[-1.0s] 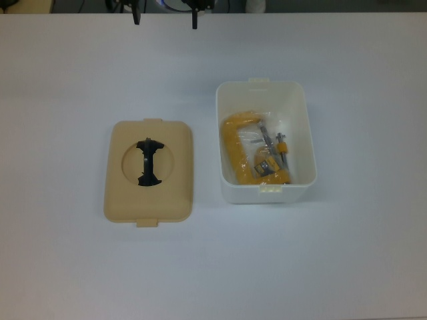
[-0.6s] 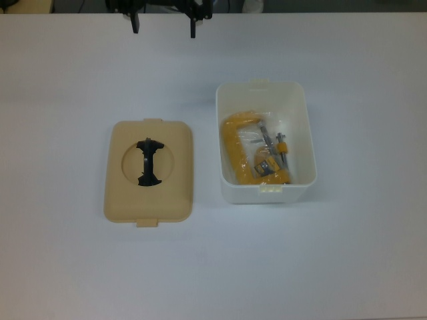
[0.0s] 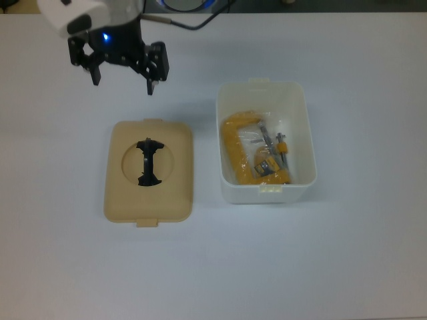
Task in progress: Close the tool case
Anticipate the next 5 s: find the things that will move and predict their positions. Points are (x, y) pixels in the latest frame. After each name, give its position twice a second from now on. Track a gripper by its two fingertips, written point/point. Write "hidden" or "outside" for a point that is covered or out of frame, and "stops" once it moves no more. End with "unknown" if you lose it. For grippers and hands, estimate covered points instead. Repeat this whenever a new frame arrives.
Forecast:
tan lid with black handle: (149, 171) (149, 171) (149, 171) (149, 171) (149, 171) (149, 171) (150, 171) (133, 162) (121, 124) (159, 108) (219, 107)
gripper: (100, 82)/(149, 91) (99, 102)/(145, 110) (103, 123)/(147, 127) (119, 137)/(161, 140) (130, 150)/(166, 152) (143, 153)/(156, 154) (147, 154)/(152, 154) (127, 144)/(132, 144) (108, 92)/(113, 92) (152, 81)/(157, 81) (219, 78)/(225, 78)

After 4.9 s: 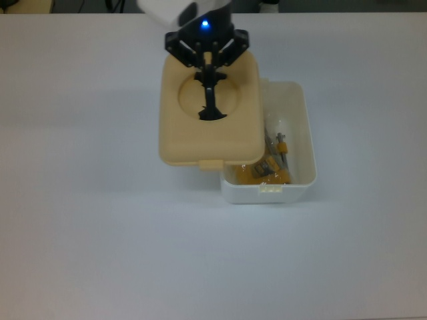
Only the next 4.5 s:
tan lid with black handle: (211, 107) (248, 104) (259, 122) (264, 127) stops
gripper: (209, 79)/(215, 79) (249, 76)/(254, 76) (263, 96)/(268, 96) (269, 102)/(275, 102) (269, 106)/(274, 106) (257, 106)/(281, 107) (203, 74)/(252, 80) (165, 34)/(216, 40) (129, 7)/(181, 12) (126, 11)/(177, 16)

